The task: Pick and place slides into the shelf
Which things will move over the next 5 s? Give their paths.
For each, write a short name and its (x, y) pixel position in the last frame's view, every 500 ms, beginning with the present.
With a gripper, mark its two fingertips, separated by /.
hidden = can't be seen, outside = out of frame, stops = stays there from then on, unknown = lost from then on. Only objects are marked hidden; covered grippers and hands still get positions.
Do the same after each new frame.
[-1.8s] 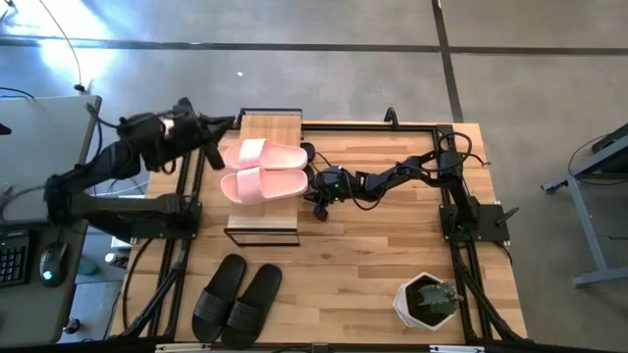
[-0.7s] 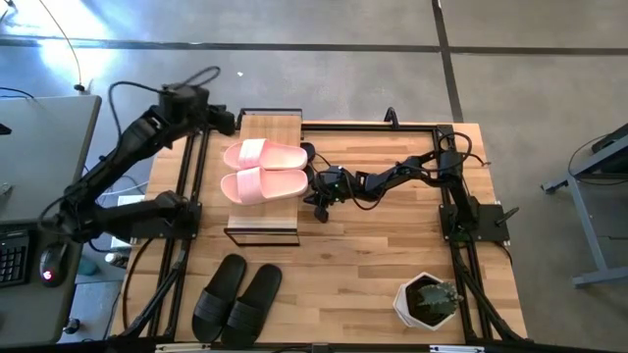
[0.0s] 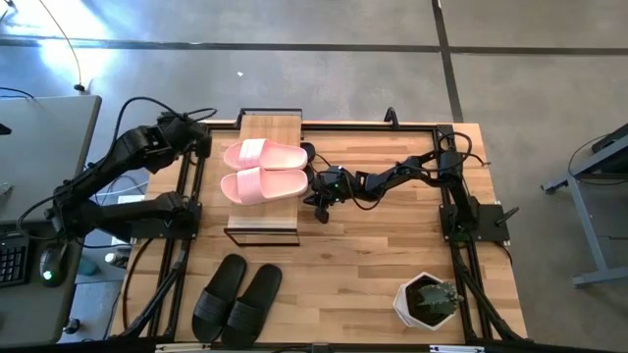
robot's left gripper: (183, 134)/(183, 134) (173, 144)/(173, 144) (181, 159)/(181, 159) (191, 169)/(191, 169) (190, 174)/(190, 174) (198, 179)/(198, 179) (198, 177)/(198, 177) (198, 178)/(198, 178) (196, 175)/(196, 175) (200, 174)/(200, 174) (199, 170)/(199, 170)
robot's right gripper: (303, 202)/(303, 202) (303, 203)/(303, 203) (303, 204)/(303, 204) (301, 204)/(301, 204) (301, 204)/(301, 204) (298, 202)/(298, 202) (310, 192)/(310, 192) (311, 186)/(311, 186) (309, 182)/(309, 182) (304, 185)/(304, 185) (304, 186)/(304, 186)

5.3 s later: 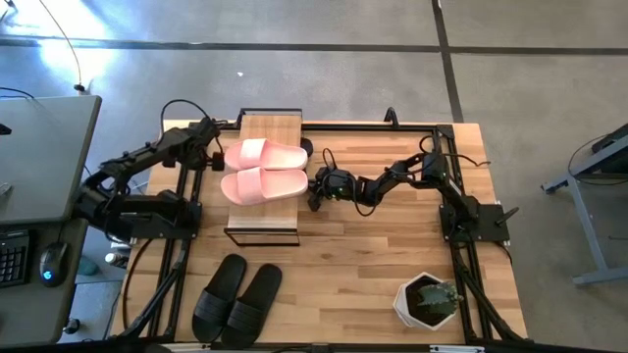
robot's left gripper: (197, 165)/(197, 165) (199, 151)/(199, 151) (209, 144)/(209, 144) (200, 158)/(200, 158) (180, 178)/(180, 178) (194, 101)/(194, 101) (260, 98)/(260, 98) (264, 203)/(264, 203) (243, 264)/(243, 264) (233, 323)/(233, 323) (222, 316)/(222, 316)

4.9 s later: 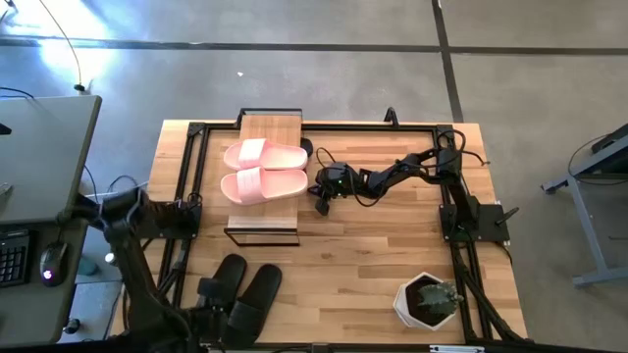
black slide sandal: (219, 298) (219, 298) (219, 298) (219, 296) (220, 290) (220, 289) (220, 288) stops
robot's left gripper: (227, 316)/(227, 316) (201, 325)/(201, 325) (193, 323)/(193, 329) (204, 312)/(203, 326) (202, 303)/(203, 311) (202, 306)/(202, 310) (202, 308)/(202, 309) (216, 318)/(216, 318) (205, 314)/(204, 316) (207, 304)/(206, 314) (209, 300)/(207, 310)

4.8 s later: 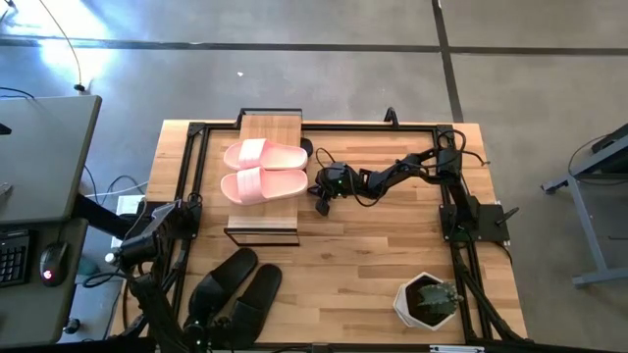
robot's left gripper: (210, 301)/(208, 311) (211, 299)/(208, 308) (215, 292)/(214, 299) (216, 296)/(216, 297) (218, 305)/(218, 305) (209, 306)/(209, 306) (214, 302)/(214, 308) (225, 287)/(225, 291) (223, 269)/(223, 275) (221, 272)/(220, 283) (215, 269)/(213, 281)

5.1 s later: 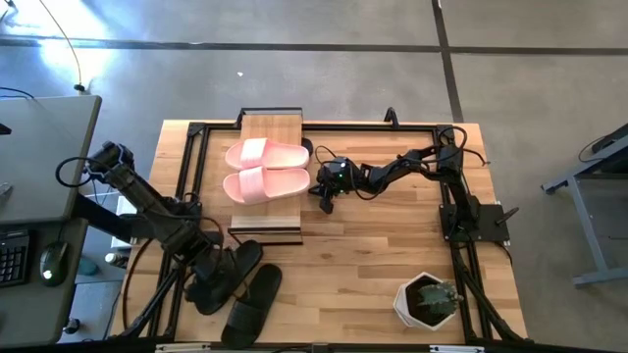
black slide sandal: (228, 277) (228, 277) (228, 277) (228, 277) (228, 276) (230, 273) (232, 271) (234, 269) (241, 268) stops
robot's left gripper: (216, 271)/(213, 282) (207, 284)/(203, 295) (206, 284)/(205, 296) (208, 287)/(207, 298) (214, 289)/(213, 299) (211, 280)/(211, 289) (213, 280)/(214, 288) (215, 283)/(216, 285) (224, 281)/(224, 282) (232, 292)/(232, 292) (229, 290)/(229, 290)
robot's right gripper: (310, 194)/(310, 194) (310, 194)/(310, 194) (310, 193)/(310, 193) (310, 193)/(310, 193) (310, 193)/(310, 193) (310, 193)/(310, 193) (310, 193)/(310, 193) (310, 193)/(310, 193) (309, 193)/(309, 193) (312, 196)/(312, 196) (315, 238)/(315, 238)

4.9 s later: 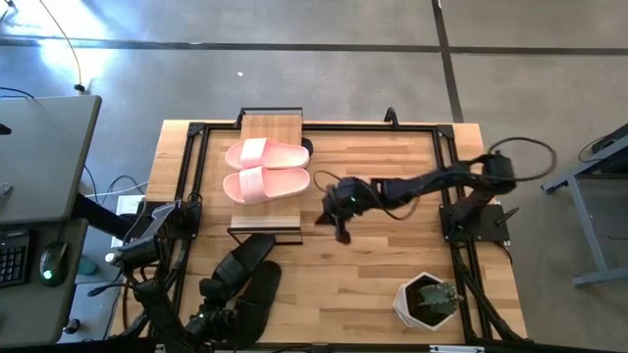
robot's left gripper: (230, 290)/(230, 290) (226, 290)/(226, 290) (227, 293)/(227, 293) (233, 315)/(233, 315) (231, 320)/(231, 320) (226, 301)/(226, 301) stops
robot's right gripper: (316, 220)/(316, 220) (312, 278)/(308, 269) (293, 301)/(287, 291) (288, 307)/(281, 298) (286, 310)/(279, 301) (274, 310)/(268, 302) (270, 311)/(264, 303) (270, 318)/(264, 309) (270, 327)/(266, 321) (265, 323)/(265, 323) (267, 320)/(267, 320)

